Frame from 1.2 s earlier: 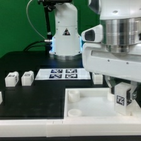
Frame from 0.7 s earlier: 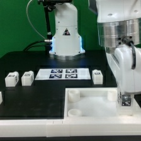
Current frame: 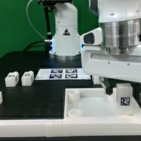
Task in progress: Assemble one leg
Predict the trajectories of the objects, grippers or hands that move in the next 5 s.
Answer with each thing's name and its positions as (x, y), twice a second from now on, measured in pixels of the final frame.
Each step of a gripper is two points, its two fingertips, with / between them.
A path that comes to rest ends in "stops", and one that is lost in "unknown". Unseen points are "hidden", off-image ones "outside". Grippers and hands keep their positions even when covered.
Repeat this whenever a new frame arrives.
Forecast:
gripper: (112, 94)/(138, 99) (110, 96)/(140, 94) (117, 95)/(130, 96) (116, 93)/(122, 98) (121, 92)/(120, 97) (120, 89)/(127, 100) (114, 87)/(139, 93) (110, 96)/(140, 98) (119, 96)/(132, 98) (122, 95)/(129, 99) (127, 96)/(125, 101)

